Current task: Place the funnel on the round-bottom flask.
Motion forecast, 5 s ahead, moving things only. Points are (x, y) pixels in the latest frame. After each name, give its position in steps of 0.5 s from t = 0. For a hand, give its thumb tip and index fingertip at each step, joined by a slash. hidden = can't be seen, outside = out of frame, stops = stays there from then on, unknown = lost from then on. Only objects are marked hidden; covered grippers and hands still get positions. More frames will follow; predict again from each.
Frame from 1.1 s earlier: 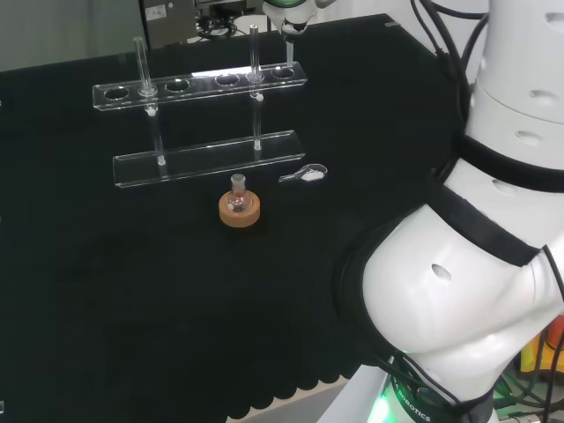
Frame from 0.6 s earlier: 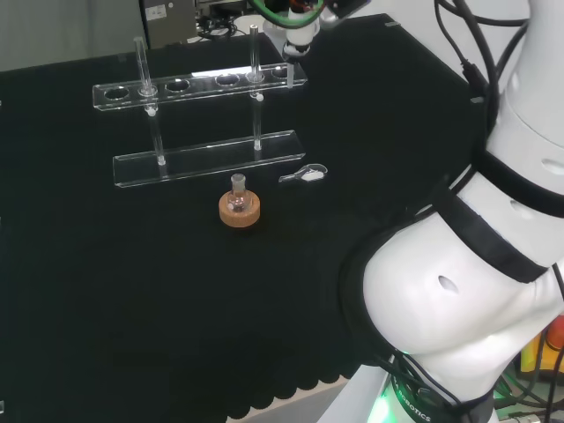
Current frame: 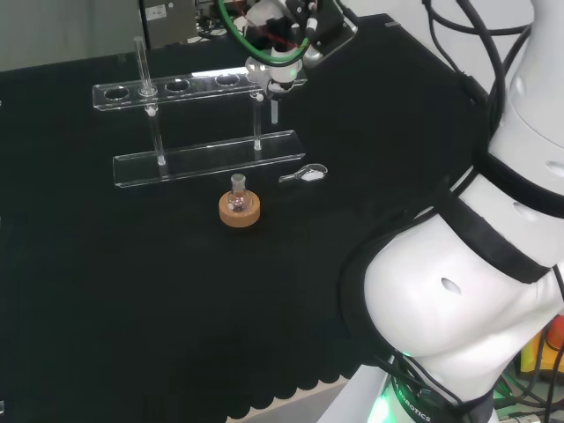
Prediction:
translucent plastic funnel: (269, 85) (259, 106) (253, 114) (243, 122) (232, 129) (232, 134) (232, 139) (232, 143) (232, 146) (231, 149) (230, 153)
white and black robot hand: (276, 95)/(267, 78) (265, 115)/(257, 96) (260, 122)/(251, 103) (250, 130)/(240, 111) (240, 138)/(231, 118) (240, 143)/(231, 124) (240, 149)/(232, 129) (240, 152)/(233, 132) (240, 156)/(233, 135) (239, 159)/(232, 139) (239, 163)/(232, 141)

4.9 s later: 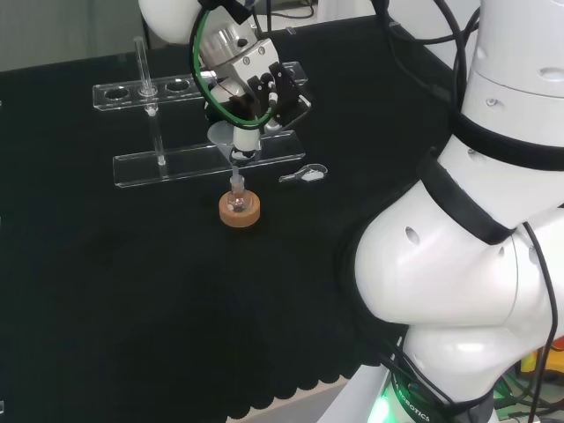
translucent plastic funnel: (230, 150) (232, 164) stops
white and black robot hand: (239, 162)/(232, 141) (238, 166)/(231, 142) (238, 164)/(231, 139) (242, 165)/(232, 140) (241, 166)/(231, 139) (239, 172)/(229, 145) (243, 176)/(233, 148) (245, 177)/(234, 148) stops

